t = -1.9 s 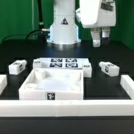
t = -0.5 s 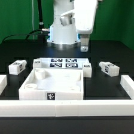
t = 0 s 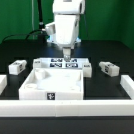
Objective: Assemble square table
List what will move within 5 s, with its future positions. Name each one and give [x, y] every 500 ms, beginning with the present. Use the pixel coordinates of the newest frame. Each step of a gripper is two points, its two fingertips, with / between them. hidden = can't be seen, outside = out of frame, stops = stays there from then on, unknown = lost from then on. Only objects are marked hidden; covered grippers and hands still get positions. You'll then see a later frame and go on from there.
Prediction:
white square tabletop: [54, 84] [54, 84] [54, 84] [54, 84] [52, 83] [52, 84] [64, 86] [74, 88] [92, 89] [98, 89] [100, 89]
gripper: [67, 60]/[70, 55] [65, 66]/[68, 60] [61, 79]/[65, 71] [61, 80]/[64, 72] [63, 76]/[63, 75] [63, 76]/[63, 75] [68, 78]/[68, 77] [76, 79]/[76, 78] [92, 80]/[91, 79] [100, 80]/[99, 79] [100, 82]/[99, 78]

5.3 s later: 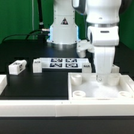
white table leg: [110, 69] [110, 69] [110, 69] [110, 69] [110, 69] [110, 69] [110, 69] [110, 69] [110, 69] [110, 69] [110, 63]
gripper: [100, 80]/[98, 72] [103, 66]/[105, 59] [106, 65]/[109, 59] [101, 65]/[114, 61] [101, 66]/[118, 62] [103, 65]/[120, 62] [103, 65]/[120, 63] [104, 68]/[121, 65] [103, 69]/[120, 67] [105, 69]/[117, 67] [108, 66]/[115, 64]

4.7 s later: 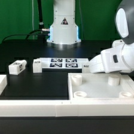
white table leg: [110, 69] [110, 58] [111, 58] [113, 49] [116, 51] [119, 54] [122, 58] [127, 65] [129, 69] [129, 74] [129, 76]
gripper: [107, 68]/[115, 67] [107, 59]/[115, 57] [107, 56]/[115, 54] [109, 50]/[118, 48] [110, 53]/[119, 51] [113, 50]/[122, 49] [118, 57]/[127, 55] [119, 62]/[129, 60] [125, 66]/outside [126, 72]/outside [126, 73]/outside

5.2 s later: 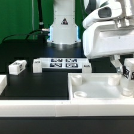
white table leg: [129, 76] [127, 79] [128, 82] stops
gripper: [126, 73]/outside [123, 76]/[133, 75] [123, 79]/[133, 78] [119, 80]/outside [119, 71]/outside [121, 69]/outside [116, 69]/outside [117, 70]/outside [119, 76]/outside [125, 75]/outside [124, 75]/outside

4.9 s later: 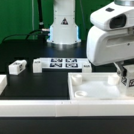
white table leg: [128, 82] [127, 81] [126, 80] [126, 79] [126, 79] [126, 79] [127, 79] [126, 79] stops
gripper: [125, 75]/outside [121, 72]/outside [122, 71]/[133, 73] [118, 70]/outside [115, 74]/outside [119, 76]/outside [122, 75]/outside [122, 74]/[133, 71] [120, 73]/[132, 72] [119, 71]/[130, 72] [123, 71]/[131, 73]

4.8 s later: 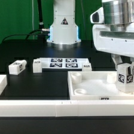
gripper: [122, 71]/[131, 73] [121, 70]/[133, 74] [115, 71]/outside [113, 74]/outside [115, 74]/outside [121, 73]/[132, 72] [120, 73]/[133, 72] [124, 72]/outside [117, 71]/outside [114, 72]/outside [117, 75]/outside

